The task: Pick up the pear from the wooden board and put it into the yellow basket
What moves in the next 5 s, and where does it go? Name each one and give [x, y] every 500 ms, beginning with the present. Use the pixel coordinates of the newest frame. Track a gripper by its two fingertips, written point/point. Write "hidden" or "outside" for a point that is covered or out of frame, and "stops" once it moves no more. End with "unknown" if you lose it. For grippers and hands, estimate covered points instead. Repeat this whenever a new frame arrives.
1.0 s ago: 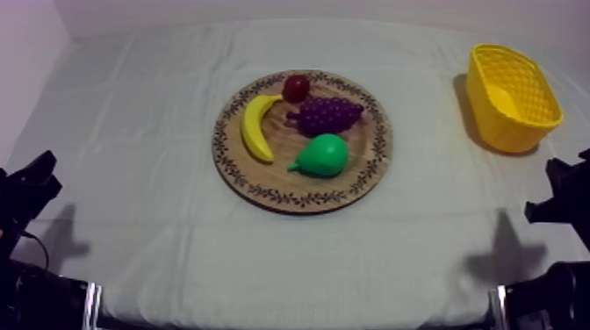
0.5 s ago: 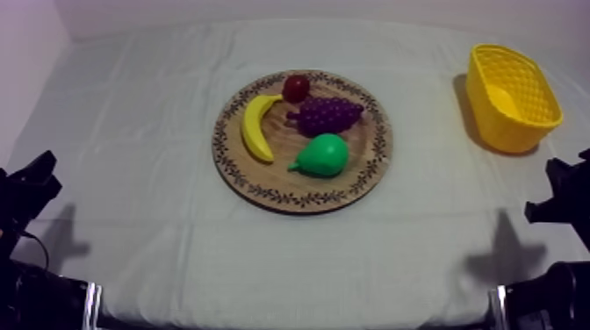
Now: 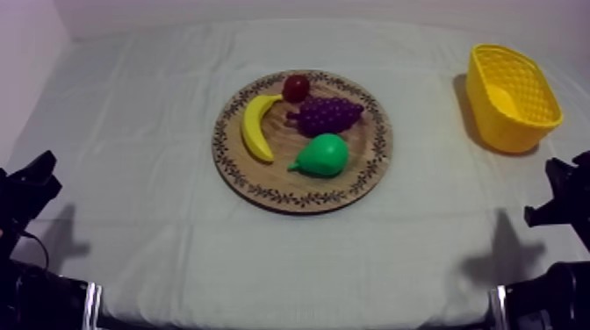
robot's right gripper: [544, 168]/[545, 168] [548, 164]/[548, 164] [573, 112]/[574, 112] [566, 35]/[567, 35] outside [469, 10]/[472, 8] [407, 45]/[428, 15] [377, 97]/[401, 50] [353, 136]/[372, 90] [333, 163]/[350, 120] [324, 174]/[340, 133]

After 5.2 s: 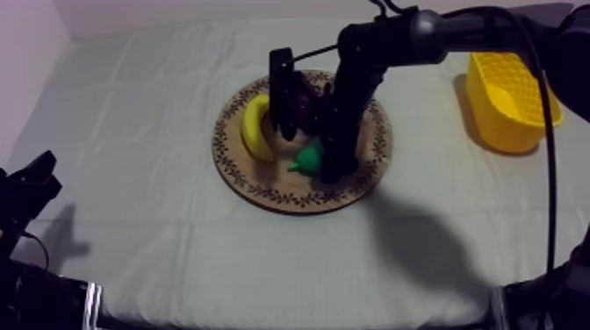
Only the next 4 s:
green pear: [323, 156] [327, 150] [401, 101] [475, 52] [521, 40] [502, 72] [507, 92] [506, 94] [502, 93]
robot's right gripper: [322, 174]/[337, 135] [331, 168]/[342, 139] [372, 87]/[393, 63] [467, 22]/[495, 16] [508, 54]/[535, 57] [501, 61]/[540, 69] [518, 12]/[556, 24] outside [580, 56]/[583, 57]

